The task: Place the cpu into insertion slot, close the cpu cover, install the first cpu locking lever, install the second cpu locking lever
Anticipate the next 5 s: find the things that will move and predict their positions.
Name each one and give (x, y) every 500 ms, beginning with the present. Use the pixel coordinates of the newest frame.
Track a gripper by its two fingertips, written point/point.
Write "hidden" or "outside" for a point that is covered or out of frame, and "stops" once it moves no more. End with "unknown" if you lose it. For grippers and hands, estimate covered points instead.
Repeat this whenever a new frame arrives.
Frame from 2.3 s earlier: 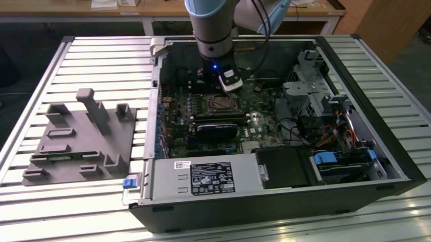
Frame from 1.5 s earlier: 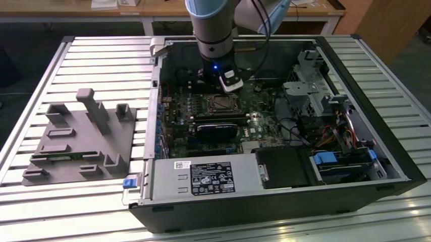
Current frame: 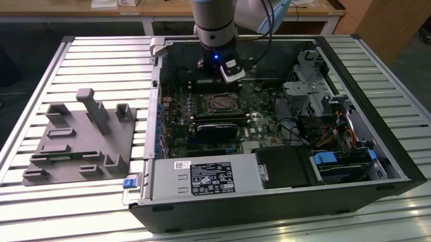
gripper: (225, 90)/(225, 90) (225, 89)/(225, 89) (225, 89)/(225, 89) (225, 91)/(225, 91) (225, 94)/(224, 94) (224, 97)/(223, 97) (223, 99)/(223, 99) stops

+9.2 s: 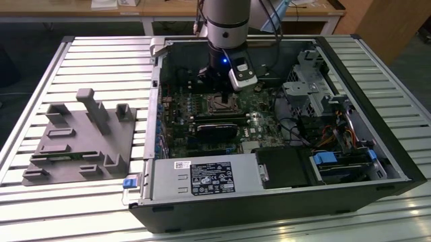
gripper: (226, 106)/(226, 106) (226, 108)/(226, 108) (227, 109)/(226, 109) (226, 110)/(226, 110) (224, 111)/(223, 111) (222, 114)/(222, 114) (222, 114)/(222, 114) (221, 114)/(221, 114) (220, 115)/(220, 115) stops

